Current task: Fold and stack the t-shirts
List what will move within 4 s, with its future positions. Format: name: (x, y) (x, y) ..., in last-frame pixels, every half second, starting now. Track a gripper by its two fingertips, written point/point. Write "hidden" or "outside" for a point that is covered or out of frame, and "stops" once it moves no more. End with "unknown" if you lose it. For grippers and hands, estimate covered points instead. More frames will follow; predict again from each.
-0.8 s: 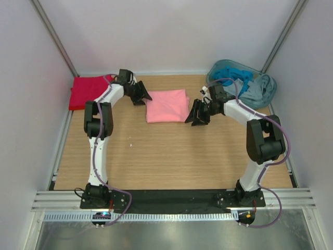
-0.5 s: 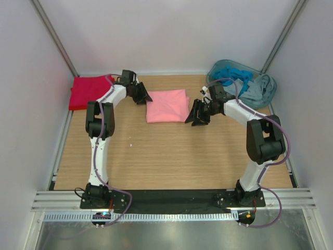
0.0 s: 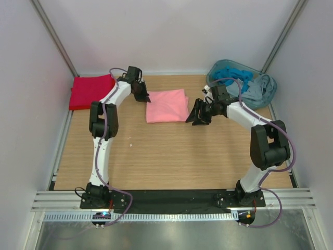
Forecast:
folded pink t-shirt: (167, 106) (138, 101) (119, 94) (100, 87) (95, 87) stops
robot's left gripper: (149, 101)/(150, 101) (126, 88)/(126, 88) (104, 76)/(104, 76) (81, 72)/(82, 72) (78, 80)/(88, 78) (125, 88)/(133, 86) (158, 110)/(168, 109) (144, 116)/(159, 114) (144, 116)/(159, 114)
robot's right gripper: (187, 122)/(192, 124) (186, 122)/(192, 125) (185, 122)/(190, 125) (183, 120)/(189, 123) (182, 122)/(188, 125) (184, 119)/(191, 124) (200, 119)/(215, 125) (211, 117)/(226, 124) (212, 114)/(228, 121)

